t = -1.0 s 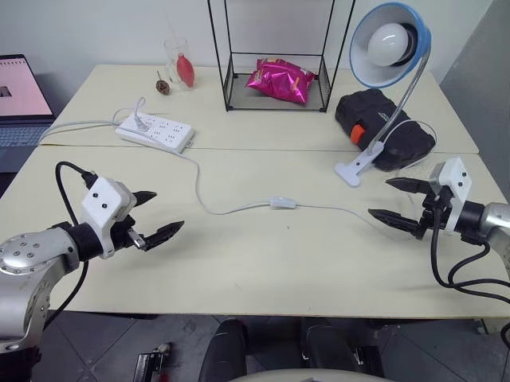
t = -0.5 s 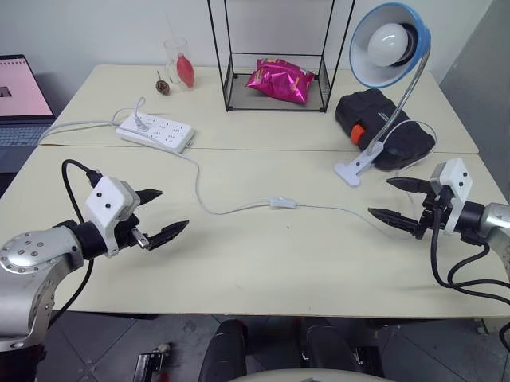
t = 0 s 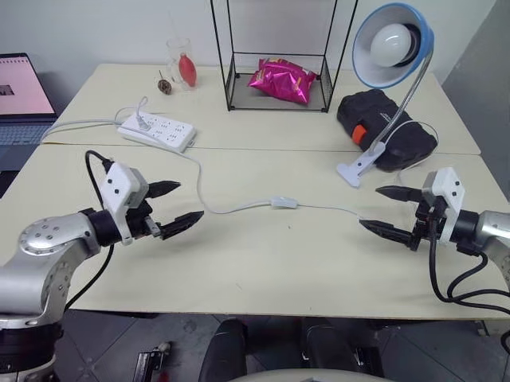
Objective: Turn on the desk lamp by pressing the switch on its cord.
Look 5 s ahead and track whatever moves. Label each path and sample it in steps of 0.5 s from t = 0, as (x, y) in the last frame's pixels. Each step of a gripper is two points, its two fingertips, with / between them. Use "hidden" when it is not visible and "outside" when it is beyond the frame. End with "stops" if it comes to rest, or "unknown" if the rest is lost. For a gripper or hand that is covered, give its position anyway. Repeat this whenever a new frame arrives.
white inline cord switch: (283, 203) (283, 203) (283, 203) (283, 203) (284, 199) (283, 186) (284, 178) stops
left gripper: (181, 184)/(204, 212) (248, 181)/(265, 204) (269, 190)/(281, 208) (274, 195)/(284, 210) (276, 195)/(282, 205) (276, 184)/(283, 195) (276, 177)/(284, 189) stops
right gripper: (375, 189)/(359, 220) (349, 202)/(329, 231) (342, 212)/(319, 241) (341, 213)/(317, 243) (333, 209)/(312, 235) (304, 205)/(294, 209) (288, 192)/(285, 181) (285, 185)/(282, 173) (281, 185)/(277, 174) (279, 187)/(275, 179) (281, 188)/(277, 180)

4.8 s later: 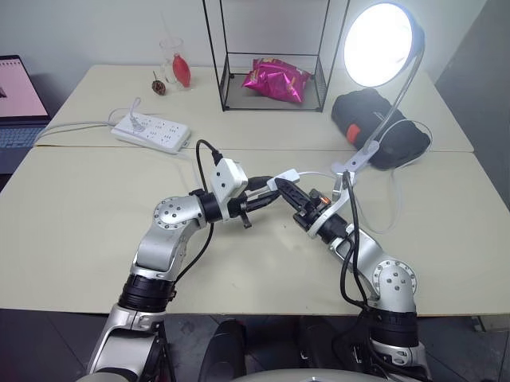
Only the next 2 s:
white inline cord switch: (284, 180) (283, 180) (281, 194) (278, 207) (276, 208)
left gripper: (275, 179)/(283, 191) (275, 179)/(283, 191) (274, 192)/(281, 203) (271, 204)/(277, 216) (267, 203)/(276, 220)
right gripper: (279, 186)/(275, 178) (283, 191)/(279, 182) (310, 192)/(296, 204) (332, 197)/(315, 229) (337, 201)/(323, 236)

